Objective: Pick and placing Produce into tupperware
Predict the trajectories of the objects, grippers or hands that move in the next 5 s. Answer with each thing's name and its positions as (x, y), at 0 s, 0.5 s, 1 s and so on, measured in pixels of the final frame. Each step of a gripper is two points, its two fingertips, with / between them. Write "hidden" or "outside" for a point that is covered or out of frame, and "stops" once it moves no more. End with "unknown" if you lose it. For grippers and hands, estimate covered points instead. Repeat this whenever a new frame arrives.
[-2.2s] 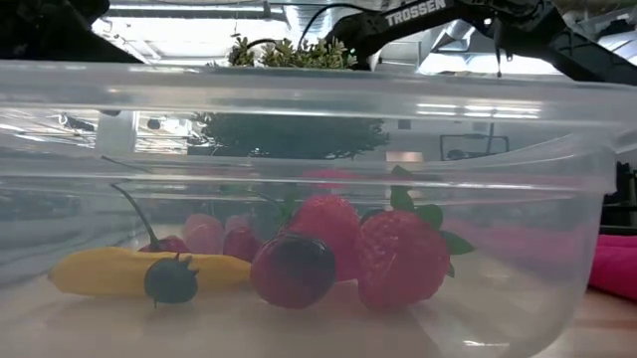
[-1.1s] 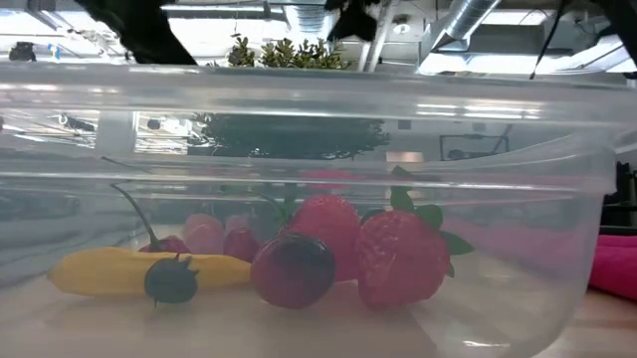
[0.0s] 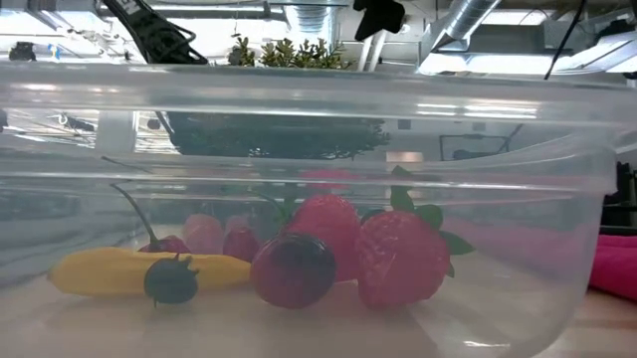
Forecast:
robot's left gripper: (224, 207)/(224, 207) (231, 215)/(231, 215) (243, 210)/(243, 210) (256, 205)/(256, 205) (240, 207)/(240, 207) (244, 193)/(244, 193) (255, 205)/(255, 205) (263, 220)/(263, 220) (259, 223)/(259, 223) (238, 176)/(238, 176) (231, 97)/(231, 97)
robot's right gripper: (354, 6)/(355, 36) (354, 11)/(355, 39) (354, 11)/(354, 39) (353, 10)/(355, 39) (353, 8)/(354, 37) (353, 11)/(355, 39) (352, 10)/(354, 39) (352, 10)/(353, 38) (355, 13)/(357, 41) (361, 43)/(366, 66) (389, 79)/(392, 101)

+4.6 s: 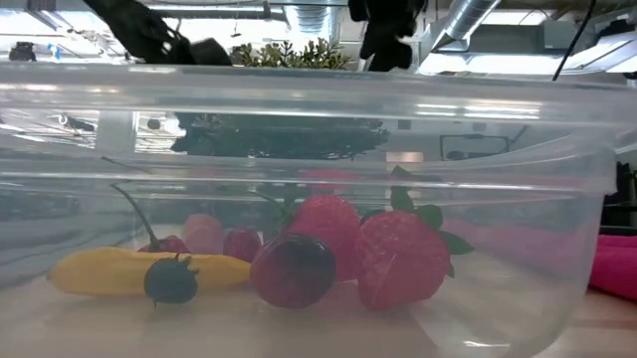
robot's left gripper: (235, 162)/(235, 162) (229, 88)/(229, 88) (232, 66)/(232, 66) (240, 51)/(240, 51) (244, 43)/(244, 43) (241, 49)/(241, 48) stops
robot's right gripper: (360, 54)/(365, 77) (389, 73)/(392, 98) (401, 127)/(402, 154) (393, 186)/(397, 198) (374, 207)/(374, 207) (356, 226)/(356, 226) (342, 216)/(342, 216) (330, 181)/(330, 181) (317, 179)/(317, 179) (350, 222)/(350, 223) (360, 220)/(360, 220)

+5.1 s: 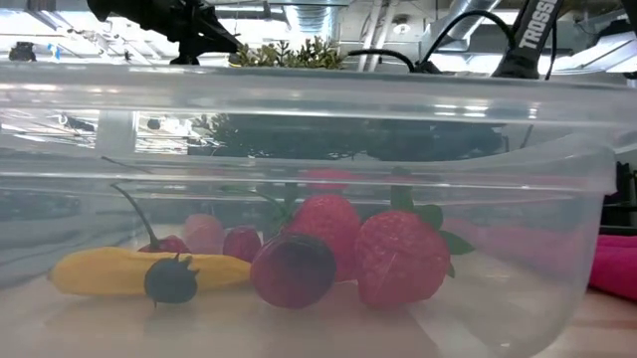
robot's right gripper: (354, 214)/(354, 214) (339, 205)/(339, 205) (347, 217)/(347, 217) (365, 193)/(365, 193) (343, 210)/(343, 210) (331, 220)/(331, 220) (326, 225)/(326, 225) (323, 228)/(323, 228) (333, 236)/(333, 236) (352, 231)/(352, 231) (392, 178)/(392, 178)

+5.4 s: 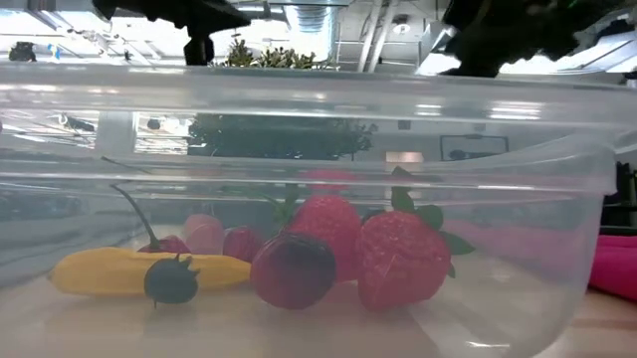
robot's left gripper: (248, 22)/(248, 22) (251, 32)/(251, 32) (238, 65)/(238, 65) (220, 89)/(220, 89) stops
robot's right gripper: (452, 39)/(445, 52) (467, 84)/(465, 91) (448, 119)/(446, 129) (427, 138)/(419, 154) (396, 158)/(381, 163) (359, 156)/(340, 152) (359, 192)/(335, 184) (338, 186)/(313, 181) (334, 182)/(310, 185) (328, 185)/(305, 194) (319, 193)/(295, 201)

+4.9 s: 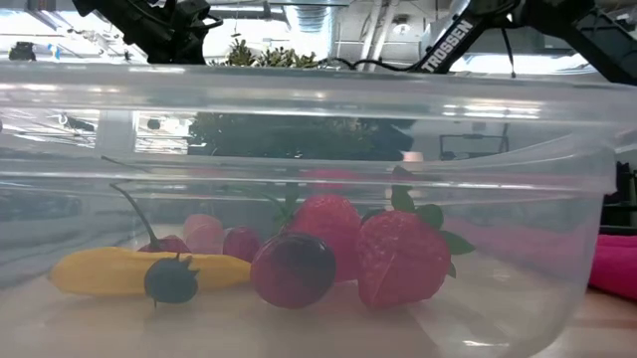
purple grape bunch: hidden hidden hidden hidden hidden hidden (355, 24) (364, 10) (261, 102) (157, 195) (115, 232)
dark red cherry: (293, 271) (293, 271) (293, 271) (293, 271) (293, 271) (293, 271) (293, 271) (293, 271) (299, 282) (306, 293) (306, 297)
red strawberry: (404, 257) (404, 257) (404, 257) (404, 257) (404, 257) (404, 257) (404, 257) (404, 257) (417, 259) (429, 261) (434, 262)
red strawberry: (324, 237) (324, 237) (324, 237) (324, 237) (324, 237) (324, 237) (324, 237) (324, 237) (335, 238) (346, 240) (350, 241)
robot's right gripper: (323, 195)/(299, 203) (317, 213)/(292, 221) (310, 222)/(296, 228) (334, 215)/(318, 227) (373, 179)/(360, 192) (381, 81)/(364, 97) outside/(345, 18) outside (377, 127)/(302, 168) outside/(276, 45) outside/(326, 3)

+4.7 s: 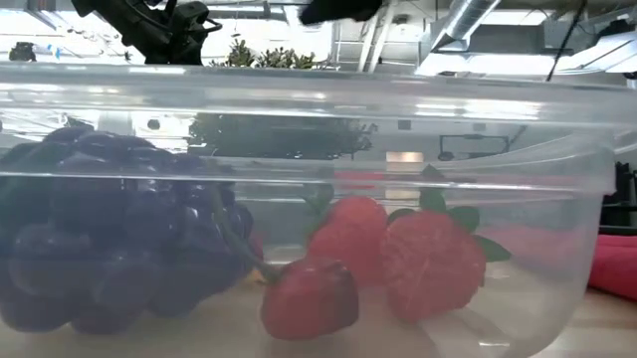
robot's right gripper: outside/(296, 17) (348, 14)/(349, 26) (382, 88)/(383, 94) (414, 144)/(407, 147) (422, 177)/(413, 176) (420, 229)/(412, 224) (420, 239)/(417, 237) (416, 225)/(416, 225) (399, 167)/(399, 167) (401, 109)/(401, 109) (400, 189)/(398, 185)

